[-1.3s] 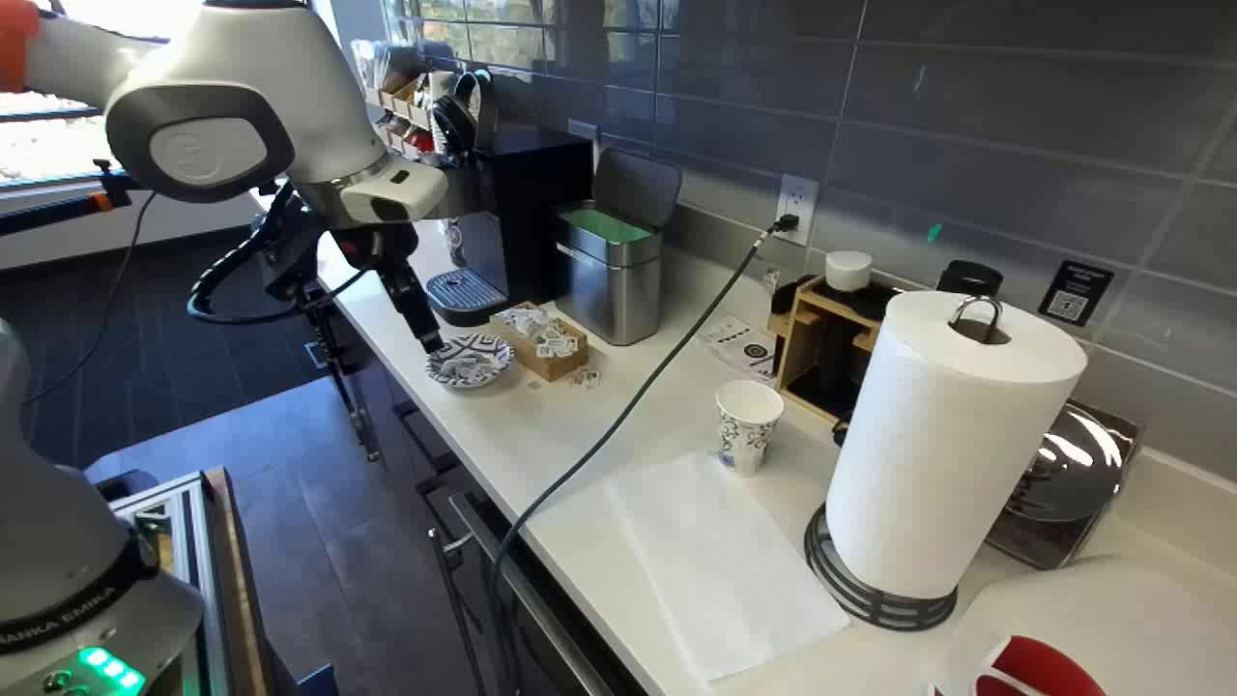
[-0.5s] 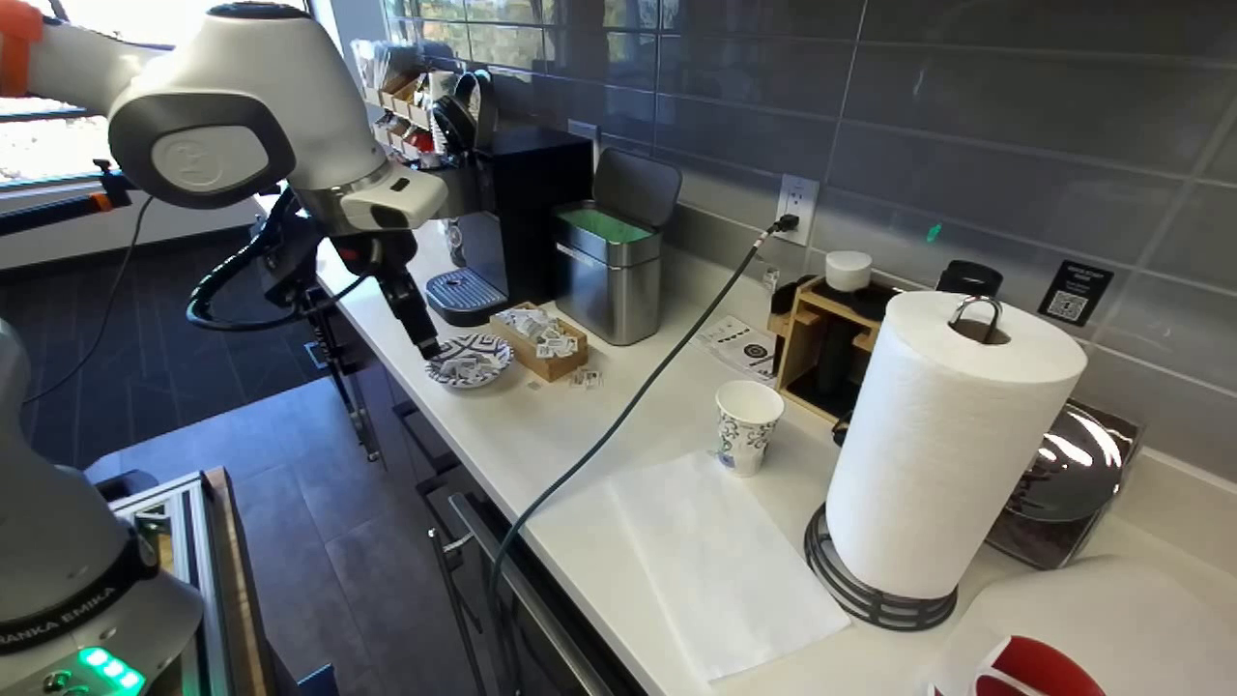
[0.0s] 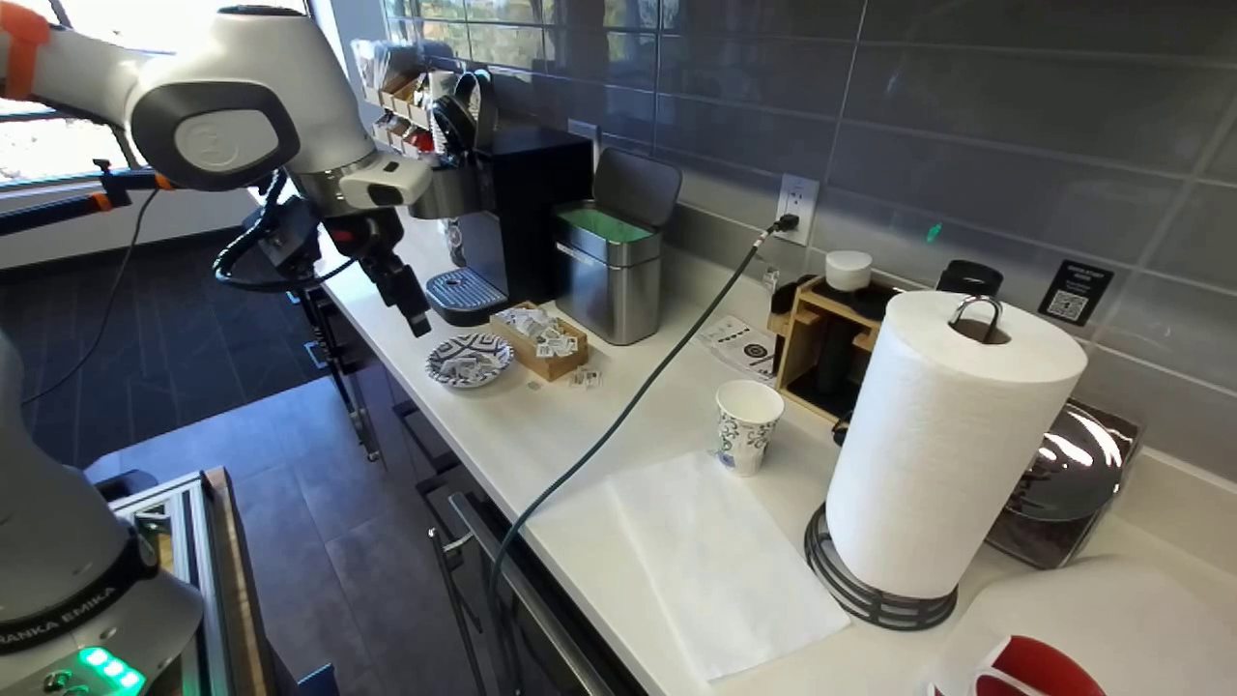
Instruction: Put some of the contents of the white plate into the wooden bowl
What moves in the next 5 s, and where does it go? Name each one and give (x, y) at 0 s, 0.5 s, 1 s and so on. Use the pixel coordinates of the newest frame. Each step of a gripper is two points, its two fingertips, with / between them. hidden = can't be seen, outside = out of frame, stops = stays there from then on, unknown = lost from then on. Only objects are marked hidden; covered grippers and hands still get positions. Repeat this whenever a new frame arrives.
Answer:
gripper: (425, 334)/(397, 306) (416, 318)/(394, 295) (422, 318)/(403, 294) (419, 323)/(398, 299) (428, 339)/(405, 316) (450, 352)/(426, 331) (465, 362)/(445, 342) (469, 368)/(452, 349) (468, 374)/(457, 361) (467, 364)/(465, 362) (462, 353)/(461, 352)

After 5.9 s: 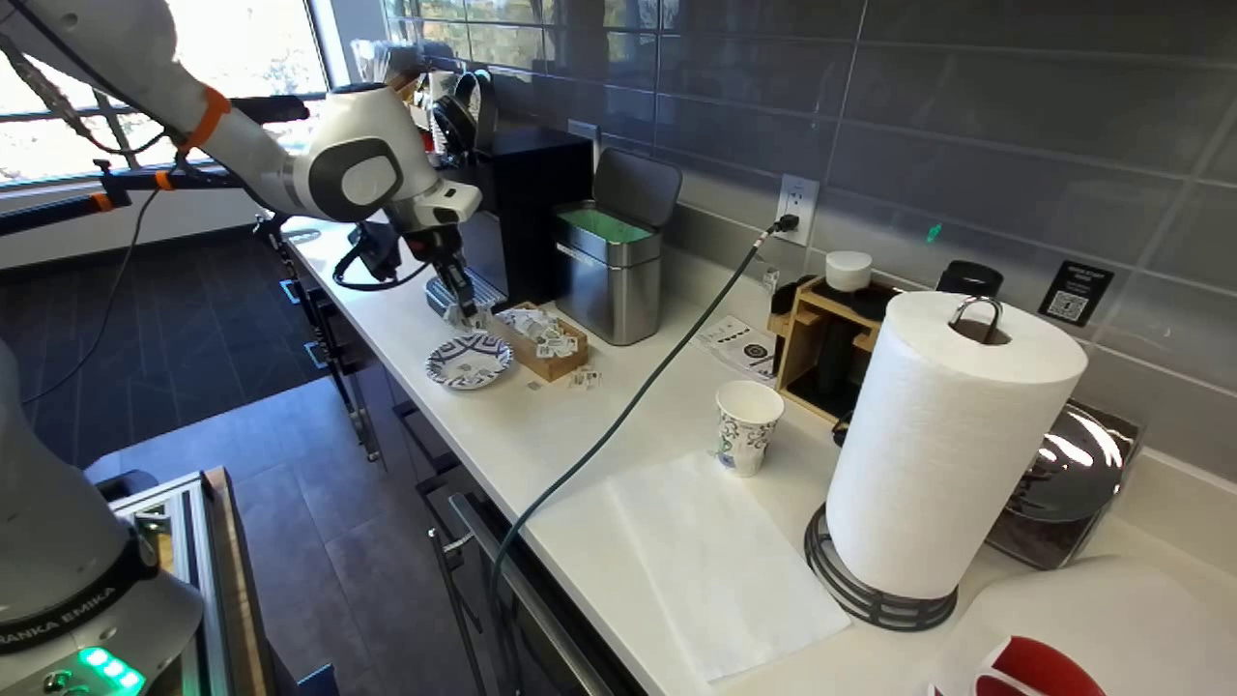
small white packets: (468, 317) (496, 304) (518, 300) (532, 311) (545, 321) stops
gripper: (471, 314)/(470, 312) (496, 295)/(495, 293) (520, 295)/(519, 294) (528, 312)/(527, 311) (548, 318)/(547, 317) (553, 329)/(552, 328) (553, 334)/(552, 333) (554, 337)/(552, 335) (555, 336)/(543, 325) (548, 316)/(534, 299) (541, 309)/(523, 289)

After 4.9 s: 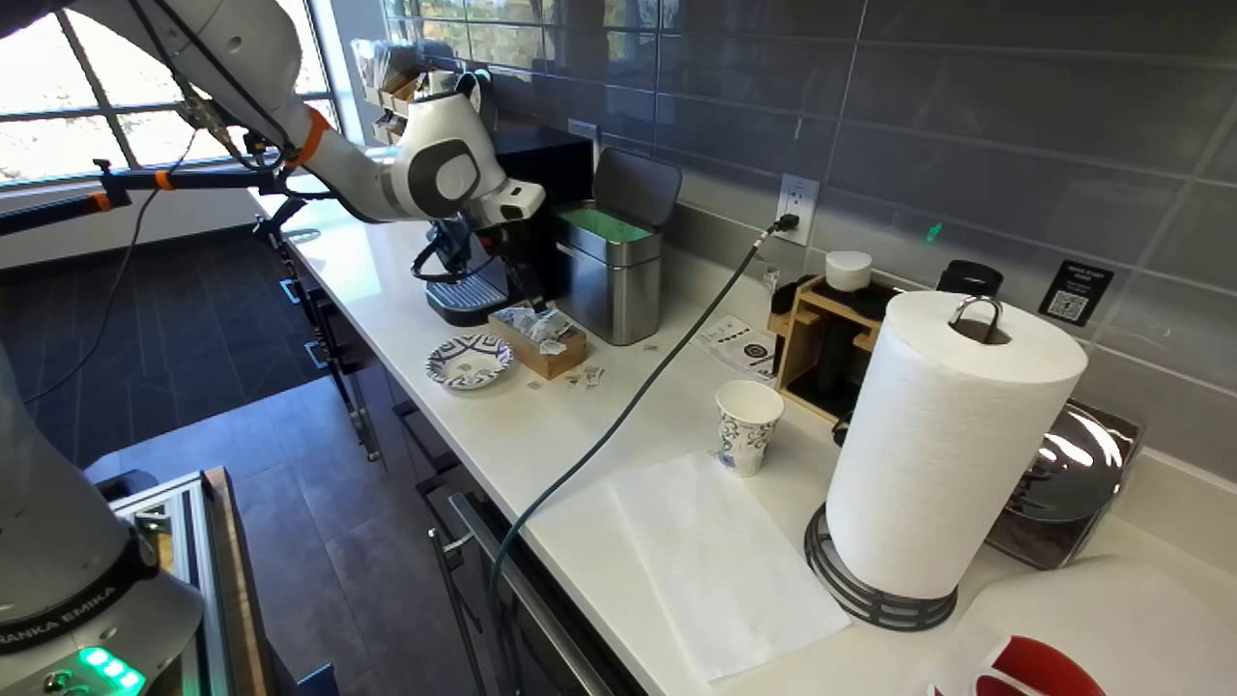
gripper: (542, 310)/(525, 290) (535, 305)/(513, 285) (538, 312)/(515, 287) (547, 312)/(523, 287) (569, 314)/(542, 289) (566, 324)/(539, 299) (548, 316)/(535, 305) (543, 308)/(541, 307) (546, 298)/(545, 297) (531, 298)/(530, 296) (524, 297)/(522, 296)

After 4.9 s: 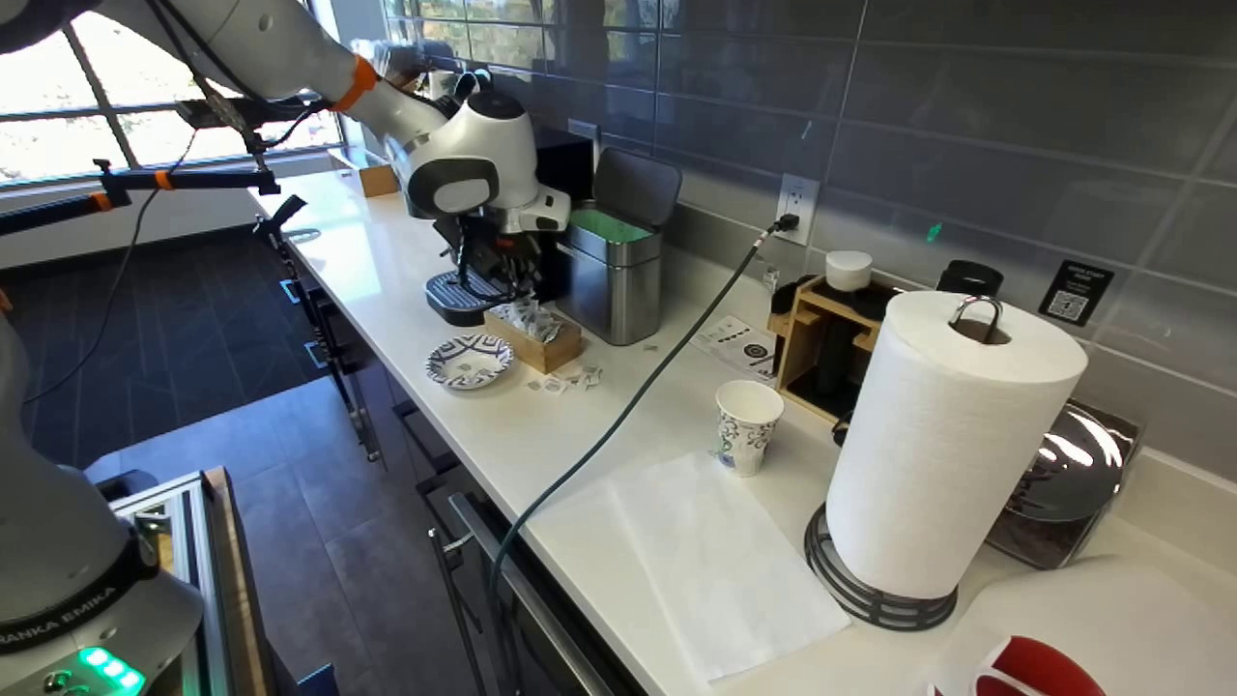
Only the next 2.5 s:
gripper: (523, 296)/(522, 295) (538, 311)/(537, 310) (534, 316)/(533, 315) (529, 323)/(528, 323) (537, 324)/(527, 315) (543, 300)/(521, 279)

